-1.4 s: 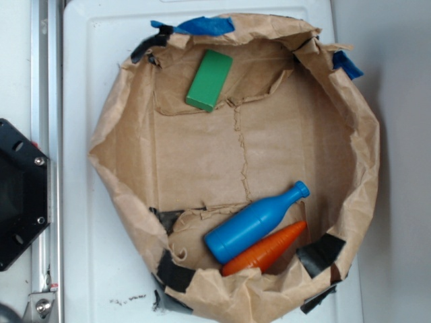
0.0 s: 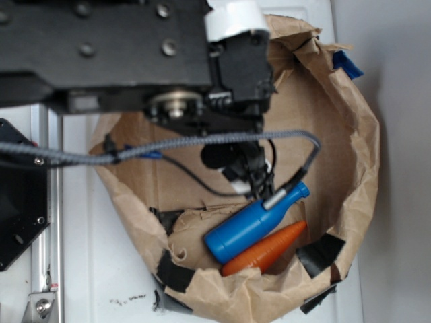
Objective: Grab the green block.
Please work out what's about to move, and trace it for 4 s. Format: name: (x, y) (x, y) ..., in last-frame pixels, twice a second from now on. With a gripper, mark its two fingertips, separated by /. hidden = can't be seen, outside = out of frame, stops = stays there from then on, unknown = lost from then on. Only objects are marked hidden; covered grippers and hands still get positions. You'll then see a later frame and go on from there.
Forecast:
green block: (209, 80) (209, 80) (209, 80) (209, 80) (209, 80) (209, 80) (211, 82) (213, 88) (211, 111)
robot's right gripper: (197, 102)/(247, 158) (211, 74)/(259, 117) (198, 58)/(246, 97) (175, 68)/(226, 101) (178, 67)/(229, 96) (190, 68)/(238, 99) (201, 67)/(236, 90) (200, 67)/(234, 90) (211, 84)/(237, 123)

